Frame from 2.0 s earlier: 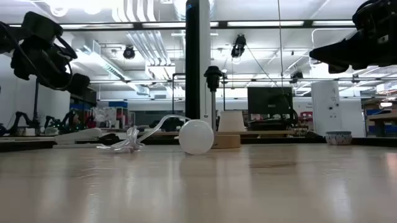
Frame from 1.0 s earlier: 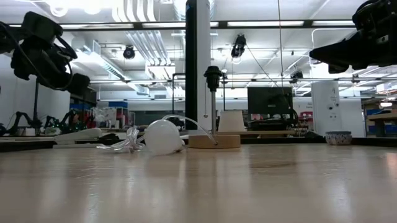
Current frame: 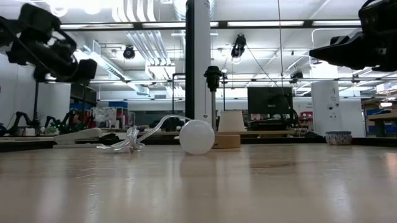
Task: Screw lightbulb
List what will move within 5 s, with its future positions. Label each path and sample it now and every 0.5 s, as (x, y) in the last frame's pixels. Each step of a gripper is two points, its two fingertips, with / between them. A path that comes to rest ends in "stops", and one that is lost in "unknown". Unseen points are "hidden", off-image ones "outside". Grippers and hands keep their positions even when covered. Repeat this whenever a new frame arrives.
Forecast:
white light bulb: (197, 137) (188, 137) (180, 137) (183, 137) (181, 136) (179, 136) (198, 136) (203, 136) (202, 136) (212, 136) (219, 136)
robot's left gripper: (89, 82)/(89, 82) (111, 28)/(111, 28) (138, 40)/(138, 40) (137, 66)/(137, 66) (147, 96)/(147, 96) (154, 133)/(154, 133) (167, 134)/(167, 134) (190, 153)/(190, 153) (199, 144)/(199, 144) (186, 111)/(186, 111) (204, 112)/(202, 115)
robot's right gripper: (313, 54)/(310, 54) (309, 21)/(309, 23) (287, 20)/(288, 23) (252, 32)/(253, 33) (246, 53)/(244, 53) (237, 76)/(235, 75) (232, 111)/(227, 106) (235, 128)/(228, 123) (228, 131)/(222, 129) (243, 130)/(240, 128) (266, 140)/(263, 140)

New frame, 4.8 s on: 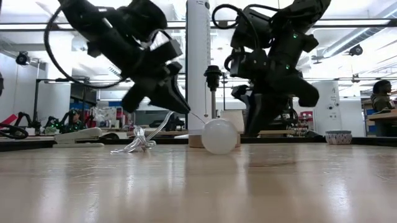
white light bulb: (219, 136) (220, 136) (221, 136) (230, 137) (238, 137) (238, 136) (235, 137) (232, 137) (229, 137) (224, 138) (223, 138)
robot's left gripper: (190, 112)/(189, 114) (218, 128)/(214, 134) (206, 145)/(200, 149) (209, 140)/(203, 141) (223, 127)/(220, 126) (210, 131)/(208, 130) (206, 133)/(204, 132) (211, 130)/(209, 128) (209, 129)/(207, 127) (205, 125)/(201, 126) (204, 127)/(194, 130)
robot's right gripper: (253, 134)/(250, 133) (270, 149)/(268, 149) (263, 148)/(261, 147) (246, 138)/(244, 138) (218, 125)/(217, 125) (237, 139)/(237, 139) (219, 130)/(219, 130) (235, 145)/(235, 145) (221, 139)/(220, 139) stops

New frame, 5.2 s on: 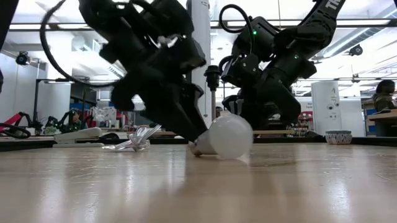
white light bulb: (225, 138) (240, 138) (239, 122) (235, 65) (224, 6) (212, 2) (212, 4) (214, 7) (215, 8) (219, 12) (217, 32)
robot's left gripper: (208, 138)/(198, 142) (227, 154)/(223, 159) (221, 153)/(219, 155) (222, 85)/(223, 87) (221, 12)/(224, 11) (216, 20)/(217, 16) (219, 14)/(219, 10) (220, 20)/(221, 17) (221, 23)/(222, 20) (222, 38)/(224, 33) (197, 40)/(199, 40)
robot's right gripper: (224, 139)/(223, 139) (224, 139)/(224, 139) (234, 131)/(234, 131) (246, 67)/(246, 67) (245, 34)/(245, 34) (237, 36)/(237, 36) (230, 14)/(231, 19) (214, 9)/(216, 16) (210, 9)/(211, 15) (215, 6)/(217, 11) (215, 40)/(217, 44)

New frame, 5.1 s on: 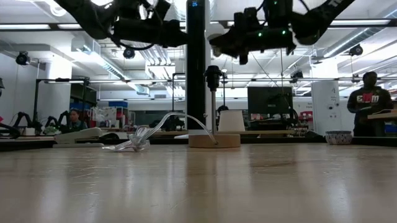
white light bulb: (215, 38) (210, 48) (210, 52) (210, 54) (209, 55) (209, 55) (209, 54) (210, 53) stops
robot's left gripper: (195, 40)/(195, 40) (195, 37)/(195, 37) (199, 42)/(199, 42) (200, 45)/(200, 45) (201, 44)/(201, 44) (195, 34)/(195, 34) (195, 53)/(195, 53) (202, 52)/(202, 52) (203, 50)/(203, 50) (196, 40)/(196, 40) (203, 41)/(203, 41)
robot's right gripper: (212, 44)/(213, 48) (207, 53)/(208, 57) (207, 60)/(209, 64) (207, 61)/(210, 66) (212, 60)/(215, 65) (221, 64)/(222, 69) (232, 44)/(234, 46) (221, 39)/(221, 39) (220, 42)/(220, 42) stops

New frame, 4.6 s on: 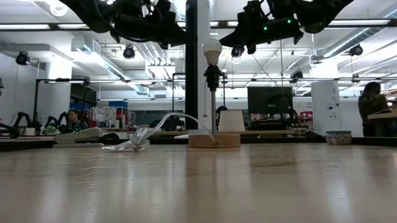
robot's left gripper: (197, 41)/(197, 41) (203, 41)/(203, 41) (205, 43)/(205, 43) (204, 46)/(204, 46) (203, 50)/(203, 50) (200, 47)/(200, 47) (203, 47)/(203, 47) (201, 50)/(201, 50) (198, 48)/(198, 48) (201, 46)/(201, 46) (204, 49)/(204, 49)
robot's right gripper: (220, 42)/(220, 42) (220, 42)/(220, 42) (220, 43)/(220, 43) (219, 43)/(219, 43) (222, 36)/(222, 36) (223, 48)/(223, 48) stops

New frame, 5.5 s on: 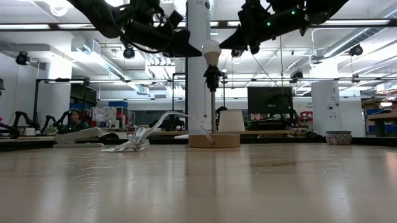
robot's left gripper: (201, 55)/(201, 55) (198, 47)/(198, 47) (202, 52)/(202, 52) (199, 56)/(199, 56) (200, 48)/(200, 48) (199, 54)/(199, 54) (196, 55)/(196, 55) (200, 50)/(200, 50) (196, 55)/(196, 55) (200, 50)/(200, 50) (198, 53)/(198, 53)

